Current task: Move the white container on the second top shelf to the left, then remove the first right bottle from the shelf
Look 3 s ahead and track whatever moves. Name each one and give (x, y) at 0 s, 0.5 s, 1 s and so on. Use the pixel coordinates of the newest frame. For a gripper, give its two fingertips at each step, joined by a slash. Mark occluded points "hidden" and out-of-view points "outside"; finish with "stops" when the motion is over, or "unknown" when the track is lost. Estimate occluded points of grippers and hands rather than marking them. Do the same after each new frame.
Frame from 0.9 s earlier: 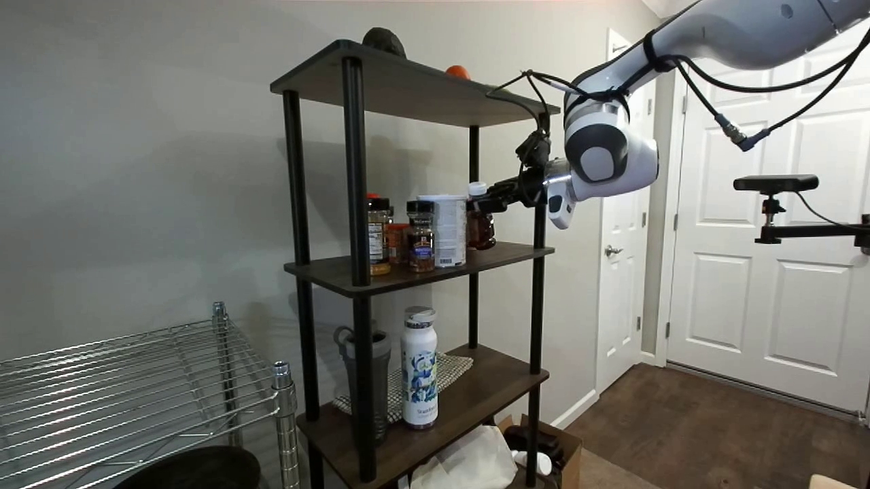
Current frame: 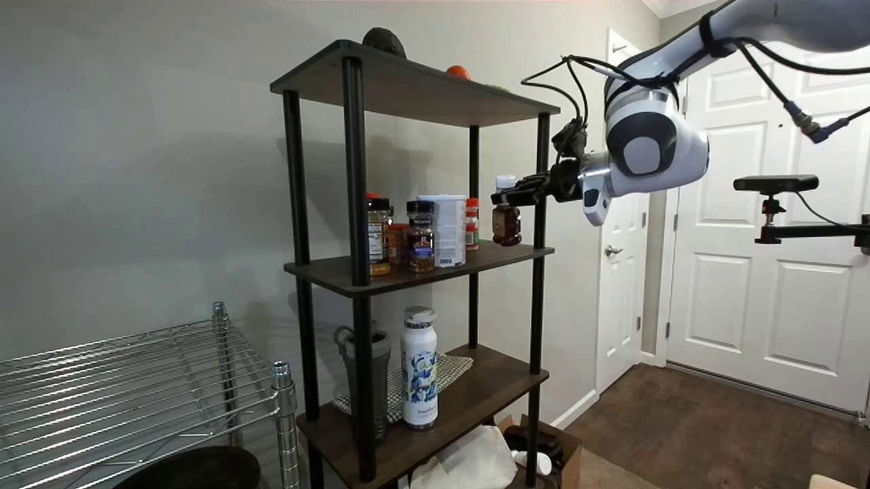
honey bottle with white cap: (506, 213) (523, 216) (540, 232) (550, 245) stops
gripper: (492, 200)/(501, 192) (509, 203)/(517, 194) (524, 220)/(531, 211) (535, 232)/(543, 222) stops

